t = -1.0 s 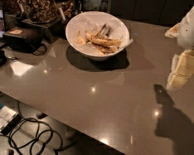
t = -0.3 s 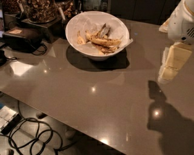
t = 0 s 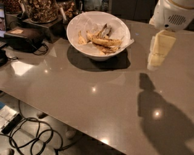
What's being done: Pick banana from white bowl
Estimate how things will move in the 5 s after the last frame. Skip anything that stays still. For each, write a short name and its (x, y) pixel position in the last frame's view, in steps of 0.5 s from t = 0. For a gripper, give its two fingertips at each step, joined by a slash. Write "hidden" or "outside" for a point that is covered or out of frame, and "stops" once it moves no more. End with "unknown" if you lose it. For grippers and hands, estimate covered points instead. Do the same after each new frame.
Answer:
robot gripper: (152, 69)/(152, 52) (139, 55)/(139, 39) (133, 51)/(133, 35) (125, 43)/(125, 29) (117, 35)/(118, 21) (113, 36)/(114, 24) (109, 39)/(110, 27) (107, 41)/(109, 29) (106, 43)/(107, 31) (104, 43)/(105, 31) (103, 43)/(104, 31)

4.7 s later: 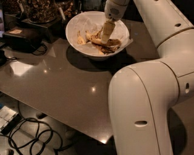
brown-spotted yellow banana: (102, 40) (102, 40) (102, 40) (102, 40) (102, 40) (102, 38) (102, 35) (102, 31) (102, 27) (100, 28) (95, 31)
robot gripper: (104, 42)/(105, 31) (103, 43)/(104, 31) (103, 44)/(103, 33) (102, 45)/(103, 35) (102, 46)/(103, 37) (102, 43)/(103, 35) (101, 41)/(102, 33) (101, 38)/(102, 30) (100, 34)/(102, 26) (99, 35)/(100, 27) (94, 38)/(96, 30)

